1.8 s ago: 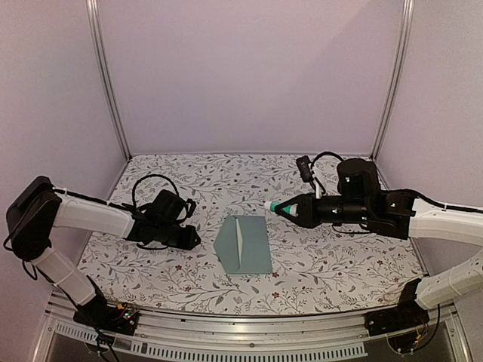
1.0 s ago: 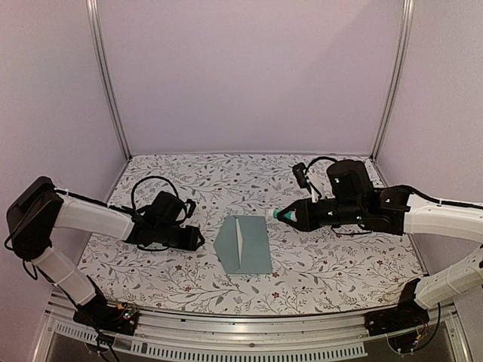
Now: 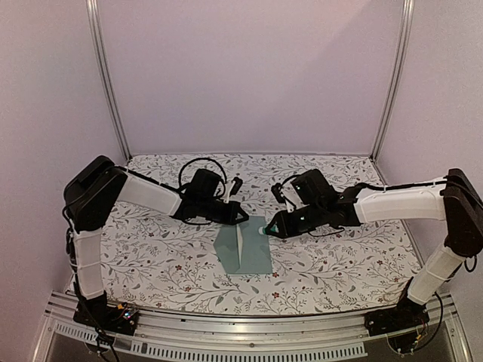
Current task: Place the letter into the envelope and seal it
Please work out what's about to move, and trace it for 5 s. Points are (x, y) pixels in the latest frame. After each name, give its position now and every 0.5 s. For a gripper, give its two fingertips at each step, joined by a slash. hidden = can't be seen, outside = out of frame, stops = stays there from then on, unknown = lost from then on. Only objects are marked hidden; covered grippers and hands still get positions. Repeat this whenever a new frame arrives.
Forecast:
green and white glue stick: (269, 229) (259, 232) (251, 234) (249, 235) (246, 234) (242, 232) hidden hidden hidden hidden (248, 240)
robot's right gripper: (266, 231)/(272, 230) (253, 232)/(258, 232) (248, 237)/(253, 237) (245, 239)/(251, 239) (244, 237)/(249, 236) (242, 236)/(248, 234) (244, 236)/(250, 234) (243, 240)/(249, 237) (242, 242)/(248, 239) (234, 256)/(240, 253) (247, 241)/(254, 237)

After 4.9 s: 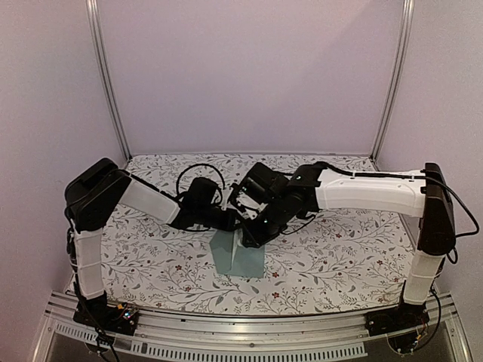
green and white glue stick: (246, 240) (258, 241) (260, 241) (257, 240) (257, 238) (261, 222) (263, 213) (264, 208) (272, 199) (271, 202) (261, 214)
robot's left gripper: (245, 223)/(246, 223) (239, 204)/(249, 211) (238, 239)/(239, 265) (252, 231)/(256, 253) (255, 235)/(257, 242) (260, 221)/(263, 227) (264, 214)/(267, 220) (263, 210)/(266, 215) (244, 219)/(253, 232) (238, 213)/(240, 214) (244, 224)/(244, 224)
robot's right gripper: (245, 245)/(251, 241) (261, 245)/(267, 242) (256, 243)/(261, 240) (254, 244)/(259, 241) (254, 241)/(258, 239) (256, 213)/(270, 209) (256, 202)/(266, 200) (257, 201)/(263, 200) (266, 194)/(272, 194) (268, 196)/(274, 195) (252, 210)/(258, 209)

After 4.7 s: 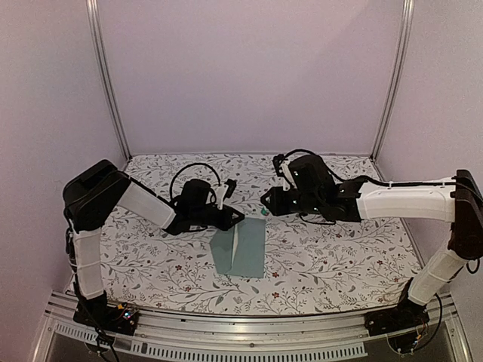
green and white glue stick: (267, 207) (256, 218) (245, 228) (240, 234) hidden hidden hidden hidden hidden hidden hidden
robot's right gripper: (262, 199)/(269, 199) (246, 221)/(252, 219) (239, 224)/(245, 223) (236, 226)/(242, 225) (237, 236)/(244, 234) (240, 233)/(246, 231) (247, 221)/(253, 219) (243, 227)/(250, 225) (243, 235)/(250, 233) (243, 225)/(250, 223) (242, 223)/(249, 222)

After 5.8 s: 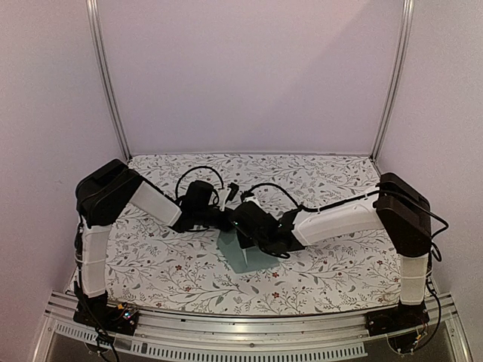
green and white glue stick: hidden hidden hidden hidden (293, 207) (297, 205) (294, 210) (292, 211) (291, 212) (291, 212) (286, 193)
white glue cap: (193, 247) (193, 247) (193, 247) (193, 247) (193, 247) hidden hidden hidden hidden hidden (229, 204)
robot's left gripper: (242, 220)/(242, 220) (243, 219)/(243, 219) (243, 219)/(243, 219) (243, 216)/(245, 217) (223, 195)/(241, 200) (199, 240)/(214, 246) (191, 244)/(207, 249) (185, 243)/(198, 247) (187, 248)/(195, 250) (192, 244)/(197, 246) (226, 197)/(229, 198)
robot's right gripper: (246, 227)/(253, 226) (243, 219)/(250, 217) (248, 225)/(255, 224) (254, 226)/(260, 225) (275, 197)/(282, 197) (295, 194)/(301, 194) (289, 201)/(296, 200) (288, 203)/(294, 202) (288, 203)/(294, 202) (286, 202)/(293, 202) (282, 181)/(286, 181)

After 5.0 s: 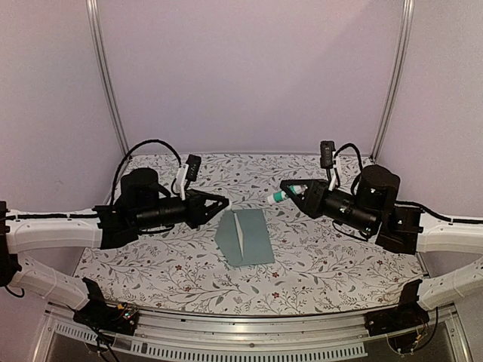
green and white glue stick: (286, 194) (285, 175) (280, 178) (276, 179) (274, 177) (273, 171) (270, 162) (268, 157) (274, 154) (278, 156) (277, 132)
white glue cap: (229, 205) (242, 188) (245, 180) (248, 179) (249, 179) (249, 176) (246, 166) (245, 159) (249, 156) (254, 159) (253, 135)
robot's left gripper: (224, 200)/(227, 201) (239, 182)/(238, 184) (242, 174)/(240, 176) (247, 173)/(246, 175) (247, 173)/(246, 176) (247, 173)/(246, 176) (243, 162)/(243, 165) (241, 155)/(241, 158) (246, 152)/(247, 157) (256, 155)/(259, 165) (257, 133)/(261, 143)
robot's right gripper: (282, 183)/(286, 183) (285, 163)/(287, 164) (280, 165)/(280, 166) (274, 167)/(275, 169) (274, 165)/(274, 167) (272, 159)/(273, 161) (270, 149)/(269, 153) (270, 145)/(268, 148) (274, 142)/(272, 147) (278, 143)/(275, 148) (275, 119)/(270, 124)

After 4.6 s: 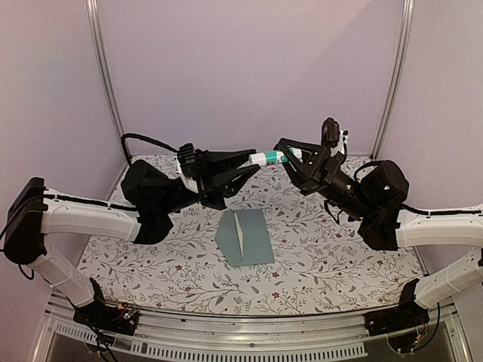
green and white glue stick: (278, 157) (277, 128) (272, 123) (271, 136) (283, 157) (298, 180) (311, 199) hidden hidden hidden hidden
white glue cap: (255, 159) (253, 132) (247, 126) (247, 140) hidden hidden hidden hidden hidden hidden hidden
robot's left gripper: (256, 157)/(259, 166) (257, 129)/(261, 140) (250, 125)/(252, 132) (248, 139)/(251, 148) (267, 166)/(272, 193) (253, 173)/(263, 210) (222, 193)/(242, 207) (209, 213)/(230, 219) (206, 216)/(226, 221) (205, 220)/(223, 224) (204, 221)/(216, 221)
robot's right gripper: (278, 144)/(274, 149) (275, 116)/(270, 121) (268, 112)/(267, 116) (265, 125)/(265, 128) (264, 162)/(265, 165) (290, 155)/(292, 158) (312, 192)/(319, 193) (310, 217)/(316, 218) (308, 225)/(322, 226) (307, 201)/(327, 204) (278, 210)/(288, 209)

